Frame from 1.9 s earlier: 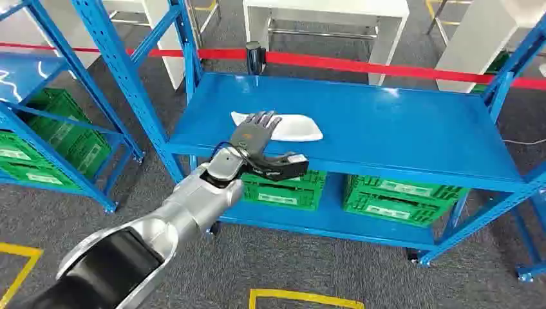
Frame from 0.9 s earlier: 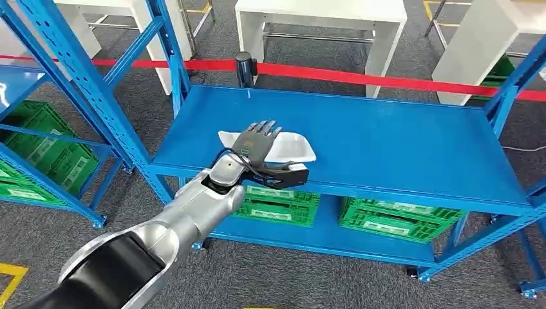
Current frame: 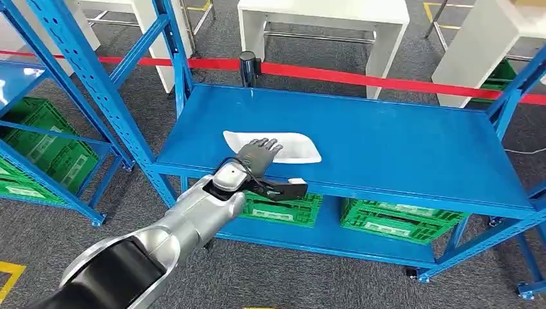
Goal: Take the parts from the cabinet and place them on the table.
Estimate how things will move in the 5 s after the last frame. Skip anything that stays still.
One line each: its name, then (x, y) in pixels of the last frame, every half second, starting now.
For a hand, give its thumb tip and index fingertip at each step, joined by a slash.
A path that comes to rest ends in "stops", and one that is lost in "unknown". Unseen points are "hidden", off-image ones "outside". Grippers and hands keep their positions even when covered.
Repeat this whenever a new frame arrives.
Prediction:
white curved plastic shell: (273, 147) (273, 147) (273, 147) (273, 147) (273, 147) (273, 147) (273, 147) (276, 149) (272, 154) (270, 160) (276, 162)

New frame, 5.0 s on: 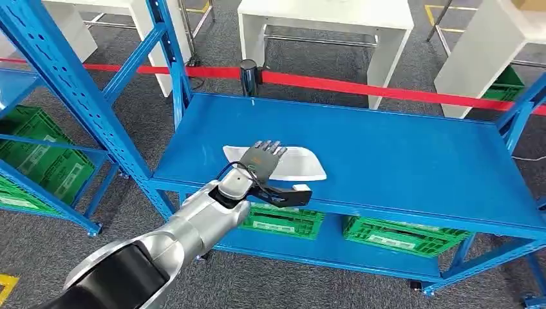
white curved plastic shell: (276, 162) (275, 162) (274, 162) (274, 161) (273, 159) (272, 157) (282, 152) (295, 146) (307, 139) (313, 131) (321, 119)
five-fingered robot hand: (272, 167)/(287, 149) (272, 168)/(285, 152) (271, 170)/(281, 157) (270, 170)/(277, 161) (270, 169)/(277, 159) (270, 168)/(276, 157) (276, 165)/(280, 151) (283, 161)/(285, 145) (290, 157)/(290, 139) (297, 152)/(292, 134) (302, 144)/(296, 127)

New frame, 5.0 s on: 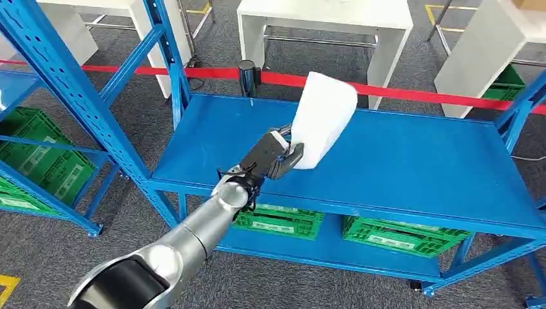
white curved plastic shell: (321, 119) (322, 111) (308, 120) (303, 128) (301, 131) (305, 136) (318, 143) (321, 141) (326, 138) (329, 137) (324, 137)
five-fingered robot hand: (302, 144)/(296, 127) (304, 141)/(295, 126) (293, 154)/(284, 138) (286, 162)/(277, 147) (284, 164)/(274, 149) (287, 169)/(278, 154) (296, 178)/(288, 160) (298, 175)/(289, 157) (302, 173)/(292, 156) stops

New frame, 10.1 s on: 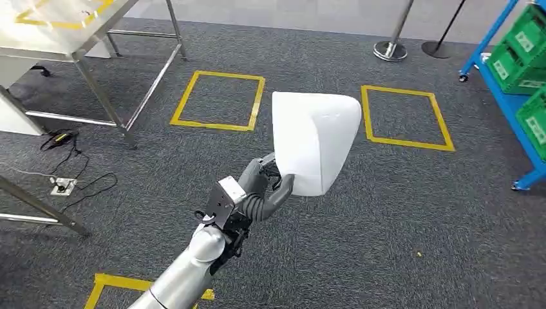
white curved plastic shell: hidden hidden hidden hidden (27, 102) (88, 76) (144, 60) (198, 48) (240, 41) (249, 41) (250, 43)

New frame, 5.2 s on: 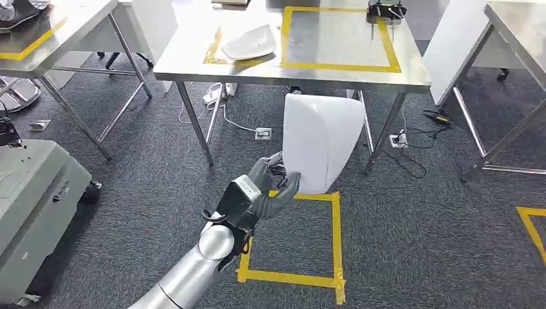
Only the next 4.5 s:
white curved plastic shell: (320, 140) (319, 143) (320, 141) (322, 139) (320, 139) (316, 141) (312, 141) (313, 143) (270, 129) (209, 118)
white curved plastic shell: (251, 44) (235, 46) (245, 52) (246, 65) (252, 79) (258, 96) (263, 115) (259, 136) (269, 143) (270, 136)
five-fingered robot hand: (298, 173)/(288, 157) (297, 175)/(288, 159) (297, 174)/(289, 157) (298, 173)/(289, 156) (297, 173)/(288, 156) (293, 174)/(285, 157) (289, 174)/(281, 157) (289, 175)/(282, 158) (258, 151)/(247, 136) (207, 134)/(194, 117)

